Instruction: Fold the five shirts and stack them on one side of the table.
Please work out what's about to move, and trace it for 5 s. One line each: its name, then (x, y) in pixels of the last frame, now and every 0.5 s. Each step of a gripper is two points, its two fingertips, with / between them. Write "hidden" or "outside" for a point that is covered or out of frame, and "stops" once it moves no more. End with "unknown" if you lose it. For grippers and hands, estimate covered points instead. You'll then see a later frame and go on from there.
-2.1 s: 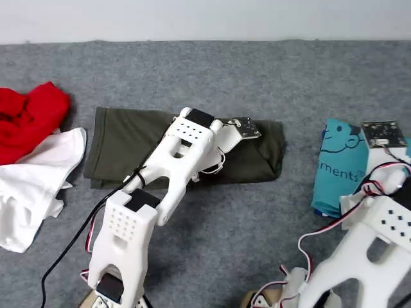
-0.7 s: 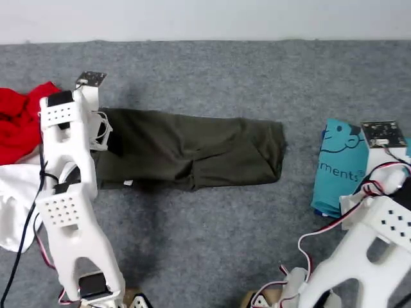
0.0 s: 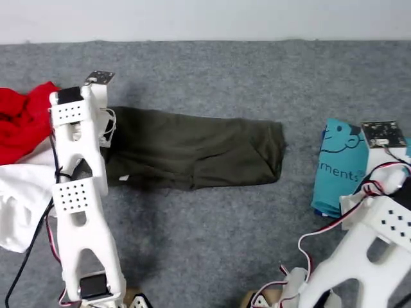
dark olive green shirt: (184, 150) (192, 150) (207, 149) (225, 148) (232, 147) (232, 150) stops
left gripper: (103, 148)/(109, 150) (123, 137)/(128, 139) (167, 129)/(171, 131) (219, 125)/(224, 128) (239, 129)/(247, 134) (223, 130)/(237, 137) (240, 155)/(247, 159) (260, 158)/(266, 163) (240, 138)/(245, 141) (253, 137)/(258, 141) (232, 120)/(238, 123)
right gripper: (360, 216)/(366, 218) (361, 214)/(367, 216) (362, 213)/(369, 214) (363, 211)/(369, 212) (363, 211)/(369, 212) (363, 211)/(369, 212) (363, 211)/(369, 212) (362, 213)/(368, 214) (358, 217)/(365, 218) (357, 218)/(363, 220) (349, 208)/(356, 209)

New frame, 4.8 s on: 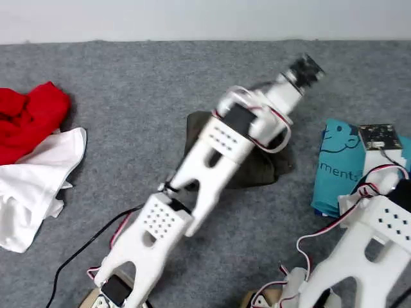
dark olive green shirt: (235, 150) (235, 150) (235, 150) (235, 150) (235, 150) (235, 150) (237, 150) (243, 153) stops
left gripper: (266, 133)/(271, 137) (182, 99)/(188, 102) (132, 123)/(139, 125) (83, 147)/(90, 148) (75, 154)/(82, 155) (76, 157)/(83, 158) stops
right gripper: (357, 218)/(363, 219) (336, 194)/(344, 194) (295, 168)/(306, 167) (254, 142)/(268, 139) (251, 143)/(265, 140) (257, 152)/(270, 148) (267, 163)/(279, 159) (286, 176)/(298, 173) (267, 160)/(289, 151) (262, 164)/(285, 159) (264, 163)/(273, 161)

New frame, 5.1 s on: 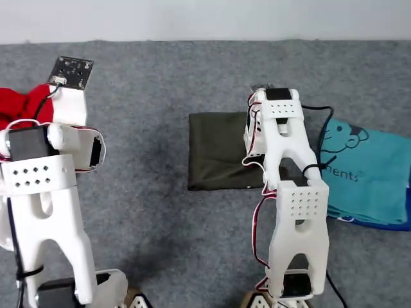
dark olive green shirt: (241, 152) (225, 158) (194, 196) (216, 179) (225, 157) (225, 158) (225, 158) (225, 158) (228, 156) (260, 147) (302, 148)
right gripper: (264, 163)/(271, 162) (236, 161)/(242, 157) (216, 195)/(221, 191) (248, 167)/(252, 162) (240, 143)/(254, 137) (229, 152)/(254, 146) (222, 164)/(252, 159) (224, 171)/(246, 167) (236, 171)/(246, 168) (265, 152)/(272, 150) (306, 147)/(312, 144)

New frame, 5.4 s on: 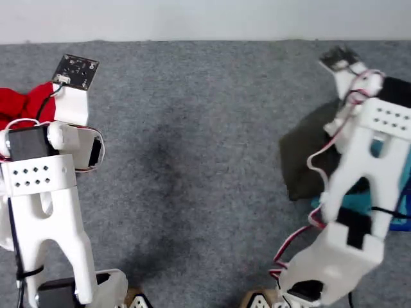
dark olive green shirt: (334, 150) (352, 158) (369, 162) (362, 151) (360, 150) (363, 156) (365, 162) (364, 163) (365, 162) (363, 160) (362, 157)
right gripper: (338, 147)/(344, 144) (369, 162)/(374, 159) (389, 164)/(395, 162) (377, 153)/(383, 151) (375, 150)/(383, 147) (381, 151)/(391, 149) (387, 152)/(399, 151) (351, 177)/(359, 176) (344, 168)/(350, 167) (357, 158)/(363, 157) (373, 150)/(379, 150)

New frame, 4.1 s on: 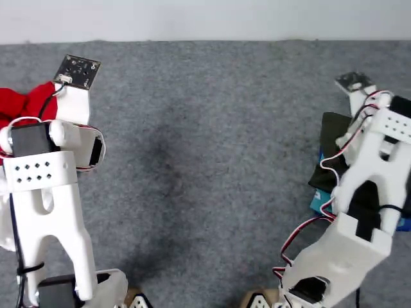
right gripper: (344, 165)/(350, 164) (360, 157)/(366, 156) (376, 148)/(383, 148) (386, 165)/(392, 165) (384, 167)/(390, 167) (382, 186)/(389, 186) (338, 184)/(344, 185) (322, 185)/(328, 186) (337, 184)/(344, 186) (320, 192)/(326, 194) (321, 189)/(327, 191)

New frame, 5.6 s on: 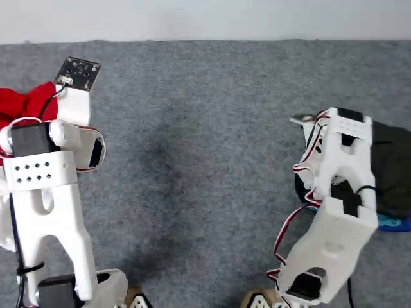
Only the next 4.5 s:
white shirt: (33, 187) (33, 187) (33, 187) (36, 184) (43, 175) (146, 143) (178, 166) stops
left gripper: (78, 159)/(85, 160) (56, 168)/(67, 170) (31, 194)/(62, 198) (42, 182)/(58, 185) (55, 161)/(60, 163) (153, 142)/(159, 146) (187, 145)/(213, 158) (119, 163)/(147, 170) (65, 179)/(94, 180) (69, 185)/(96, 186)
right gripper: (300, 194)/(306, 196) (307, 197)/(314, 199) (305, 216)/(311, 218) (305, 216)/(311, 218) (304, 216)/(311, 218) (304, 216)/(311, 218) (304, 216)/(311, 218) (304, 216)/(311, 218) (301, 215)/(307, 217) (286, 212)/(293, 214)

